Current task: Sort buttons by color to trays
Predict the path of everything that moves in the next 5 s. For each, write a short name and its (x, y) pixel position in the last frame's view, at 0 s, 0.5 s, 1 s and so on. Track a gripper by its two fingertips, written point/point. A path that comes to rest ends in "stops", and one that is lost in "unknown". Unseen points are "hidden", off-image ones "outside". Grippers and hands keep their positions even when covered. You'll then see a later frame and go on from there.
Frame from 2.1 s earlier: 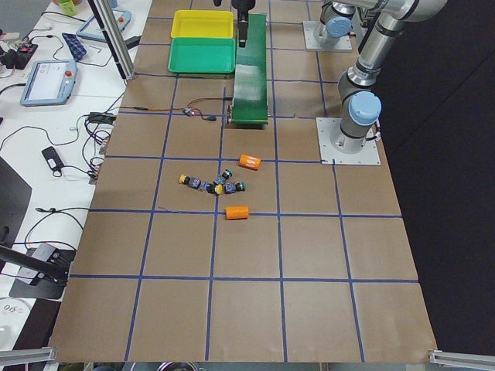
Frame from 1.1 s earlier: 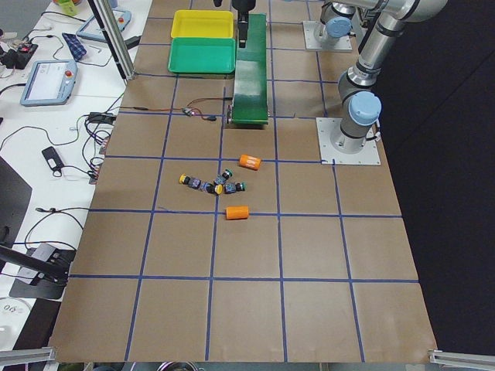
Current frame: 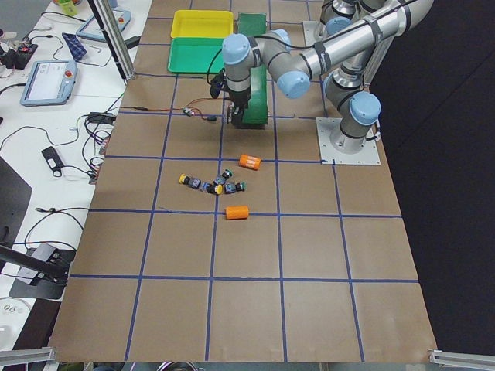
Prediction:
orange cylinder with white print: (249, 162) (249, 162) (249, 161) (249, 160) (250, 134) (252, 109) (255, 105) (253, 101) (252, 97) (251, 94) (251, 92)
robot's left gripper: (240, 127)/(246, 109) (248, 162)/(255, 144) (250, 169)/(257, 151) (251, 166)/(255, 157) (244, 139)/(252, 132) (247, 112)/(256, 108) (250, 109)/(260, 105) (241, 104)/(258, 96) (244, 144)/(256, 127) (245, 197)/(248, 176) (237, 217)/(237, 196)

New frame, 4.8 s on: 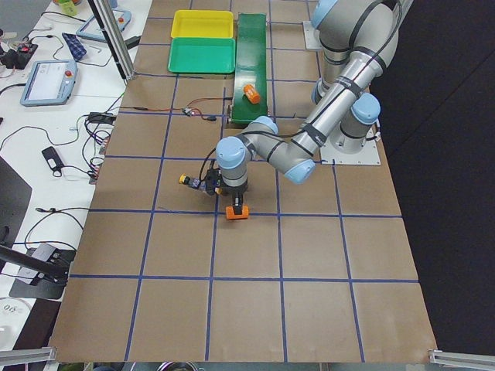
orange cylinder with white print: (251, 94) (251, 91) (251, 88) (251, 85) (251, 83) (251, 80) hidden hidden (252, 73) (252, 71) (251, 68)
plain orange cylinder: (237, 213) (237, 213) (237, 213) (239, 185) (241, 151) (244, 117) (246, 107) (247, 103) (249, 100) (249, 96) (249, 93)
robot's left gripper: (240, 211)/(240, 189) (234, 221)/(234, 200) (233, 221)/(234, 203) (235, 207)/(236, 196) (233, 161)/(239, 151) (237, 119)/(246, 113) (243, 102)/(252, 97) (242, 101)/(253, 97) (236, 107)/(253, 99) (242, 156)/(252, 139) (241, 189)/(245, 170)

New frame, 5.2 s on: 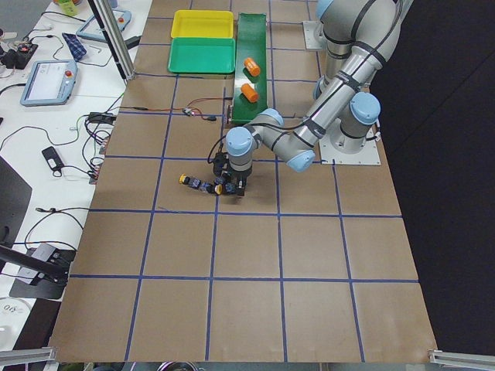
orange cylinder with white print: (251, 66) (252, 64) (252, 62) (252, 59) (252, 57) hidden hidden hidden (252, 48) (252, 46) (252, 44)
plain orange cylinder: (249, 92) (249, 89) (249, 86) (249, 84) (250, 83) hidden hidden (250, 75) (250, 72) (250, 69) (250, 67)
green push button: (235, 187) (234, 185) (234, 183) (237, 153) (241, 117) (248, 101) (252, 99) (252, 98) hidden hidden (252, 90)
robot's left gripper: (242, 192)/(244, 172) (239, 196)/(241, 177) (237, 188)/(238, 181) (242, 162)/(242, 156) (243, 119)/(243, 114) (253, 104)/(254, 98) (254, 105)/(255, 95) (243, 117)/(241, 101) (230, 157)/(226, 138) (223, 183)/(217, 164) (226, 187)/(219, 169)

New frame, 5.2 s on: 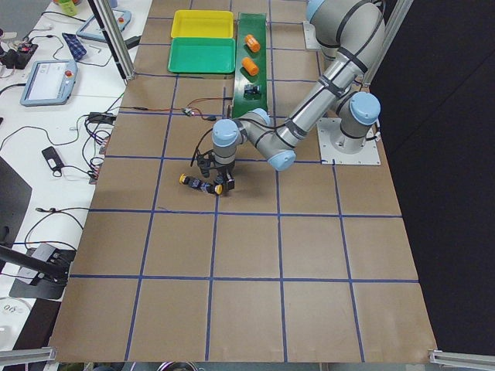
orange cylinder with white print: (252, 43) (252, 40) (252, 38) hidden hidden hidden hidden hidden hidden (251, 25) (250, 23)
plain orange cylinder: (250, 66) (250, 63) (250, 61) hidden hidden hidden hidden hidden hidden (250, 46) (250, 44)
green push button: (223, 177) (223, 177) (223, 177) (231, 155) (242, 128) (252, 100) (253, 96) (252, 97) (251, 96) (251, 94) (251, 91)
robot's left gripper: (228, 187)/(221, 169) (229, 187)/(221, 170) (227, 185)/(222, 175) (227, 180)/(223, 172) (237, 148)/(234, 140) (253, 106)/(253, 99) (258, 99)/(259, 92) (252, 102)/(254, 95) (245, 105)/(250, 90) (229, 128)/(231, 111) (206, 172)/(212, 154)

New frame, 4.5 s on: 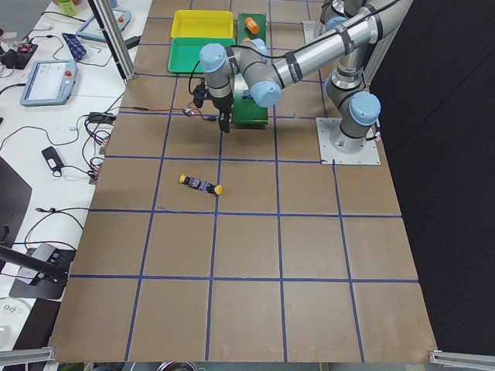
orange cylinder with white print: (251, 25) (250, 23) (249, 21) (249, 19) (249, 17) (249, 15) (249, 13) (248, 12) stops
plain orange cylinder: (250, 46) (250, 43) (250, 41) (250, 39) (250, 37) (250, 34) hidden hidden hidden hidden (251, 24)
green push button: hidden hidden (253, 62) hidden hidden hidden hidden hidden hidden hidden (253, 44)
green push button: (251, 94) (251, 91) (251, 88) (251, 85) (251, 83) (251, 80) hidden hidden hidden hidden (251, 68)
yellow push button: (212, 188) (212, 188) (212, 188) (217, 172) (228, 144) (238, 115) (245, 99) (249, 95) (252, 92) hidden hidden
robot's left gripper: (228, 131)/(230, 113) (205, 174)/(211, 156) (202, 194)/(210, 176) (209, 195)/(215, 181) (216, 168)/(219, 161) (234, 123)/(235, 117) (250, 99)/(250, 93) (251, 100)/(252, 93) (239, 101)/(240, 85) (222, 129)/(223, 111) (189, 167)/(197, 149)

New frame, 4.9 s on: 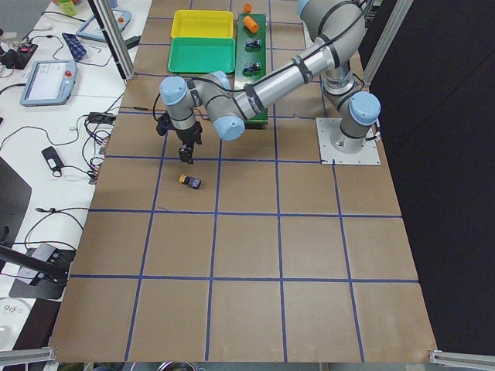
orange cylinder with white print: (247, 8) (241, 7) (235, 5) (235, 6) (236, 6) (236, 6) (236, 6) (236, 6) (236, 6) (236, 6) hidden
plain orange cylinder: (251, 24) (251, 22) (251, 20) (251, 18) (251, 17) (251, 15) hidden (250, 10) (250, 9) (250, 8) hidden
green push button: (253, 44) (253, 42) (254, 39) (253, 38) (253, 36) (253, 34) (249, 33) (230, 31) (219, 31) (218, 36) (220, 43)
green push button: (251, 68) (252, 65) (252, 62) (252, 60) (252, 57) (252, 56) hidden hidden hidden hidden hidden
yellow push button: hidden hidden (252, 82) (252, 79) (253, 77) (253, 75) hidden hidden hidden (253, 65) (253, 63)
yellow push button: (189, 182) (189, 182) (190, 181) (195, 172) (201, 163) (211, 143) (231, 108) (244, 97) (249, 93) stops
robot's left gripper: (192, 163)/(199, 145) (181, 182)/(192, 165) (185, 186)/(196, 169) (195, 189)/(201, 176) (200, 181)/(205, 172) (216, 149)/(220, 142) (241, 111)/(242, 103) (257, 100)/(257, 93) (256, 98)/(256, 91) (253, 99)/(253, 91) (246, 92)/(247, 77)
robot's right gripper: outside outside (255, 8)/outside (255, 26)/(255, 17) (252, 35)/(253, 25) (254, 40)/(254, 31) (254, 38)/(254, 33) (235, 33)/(236, 29) (218, 36)/(219, 32) (218, 37)/(219, 29) (228, 26)/(226, 15)

